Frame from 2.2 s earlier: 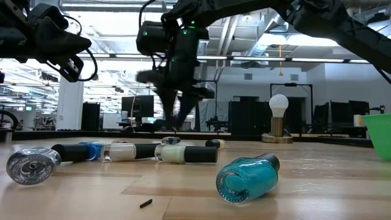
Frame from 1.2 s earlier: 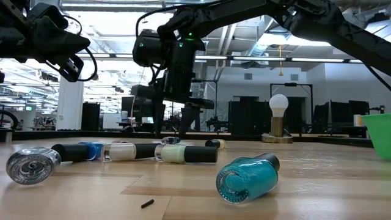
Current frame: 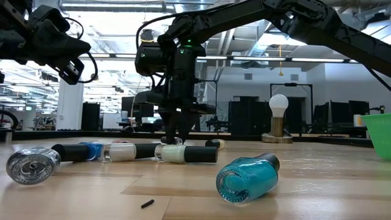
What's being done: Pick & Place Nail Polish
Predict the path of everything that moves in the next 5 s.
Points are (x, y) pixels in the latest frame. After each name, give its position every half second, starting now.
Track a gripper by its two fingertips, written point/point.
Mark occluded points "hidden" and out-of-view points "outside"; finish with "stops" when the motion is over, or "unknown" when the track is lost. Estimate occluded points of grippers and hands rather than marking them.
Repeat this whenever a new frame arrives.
clear gray nail polish bottle: (172, 141) (173, 130) (180, 100) (195, 77) (213, 61) (214, 60) (241, 54) (306, 38) (345, 29) hidden hidden
robot's left gripper: (90, 48)/(90, 48) (90, 47)/(90, 47) (91, 45)/(91, 45) (98, 34)/(98, 34) (104, 38)/(104, 38) (104, 38)/(104, 38) (105, 52)/(105, 52) stops
robot's right gripper: (173, 147)/(180, 147) (174, 133)/(181, 133) (181, 101)/(187, 103) (202, 80)/(207, 82) (219, 64)/(226, 68) (223, 61)/(230, 65) (222, 62)/(229, 65) (260, 44)/(267, 48) outside outside outside

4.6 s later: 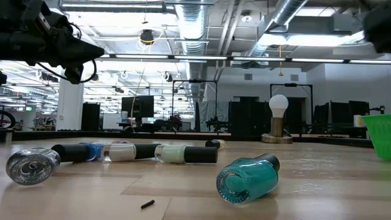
robot's right gripper: outside outside outside outside outside (388, 77)/outside (241, 87)/(255, 93) (197, 118)/(221, 122) (201, 137)/(227, 139) (203, 146)/(228, 147) (209, 155)/(230, 154)

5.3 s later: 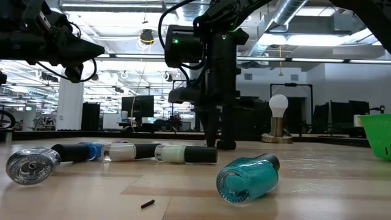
pale yellow nail polish bottle: (220, 145) (225, 131) (231, 117) (318, 49) hidden hidden hidden hidden hidden hidden hidden
robot's right gripper: (215, 156)/(225, 155) (221, 157)/(225, 157) (230, 122)/(233, 123) (317, 55)/(321, 56) outside outside outside outside outside stops

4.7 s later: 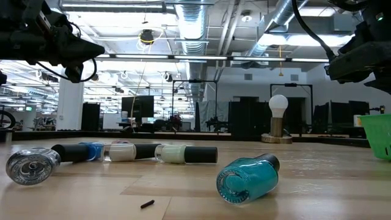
pale green nail polish bottle: (186, 154) (186, 154) (186, 154) (186, 154) (186, 154) (186, 154) (186, 153) (186, 152) (205, 137) (296, 68) hidden
robot's right gripper: outside outside outside (278, 58)/(288, 67) (176, 75)/(184, 84) (182, 115)/(192, 121) (185, 151)/(195, 151) (203, 173)/(206, 170) (216, 145)/(217, 145) (306, 71)/(307, 72) outside

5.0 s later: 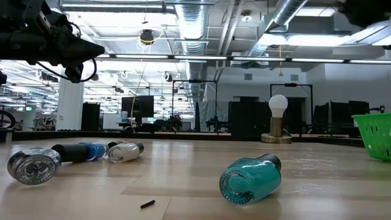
teal nail polish bottle: (250, 179) (250, 179) (250, 179) (250, 179) (250, 179) (250, 179) (250, 179) (250, 179) (250, 179) (238, 176) (217, 166)
robot's right gripper: outside outside outside outside outside (358, 69)/(366, 73) (262, 63)/(254, 76) (273, 116)/(229, 123) (276, 119)/(227, 125) (296, 194)/(245, 182) (255, 185)/(248, 183)

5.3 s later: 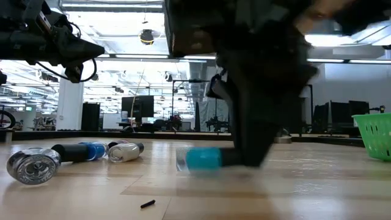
teal nail polish bottle: (215, 158) (303, 75) hidden hidden hidden hidden hidden hidden hidden hidden hidden
robot's right gripper: (248, 166)/(244, 165) (334, 78)/(330, 81) outside outside outside outside outside outside outside (285, 62)/(296, 70) (162, 93)/(176, 100)

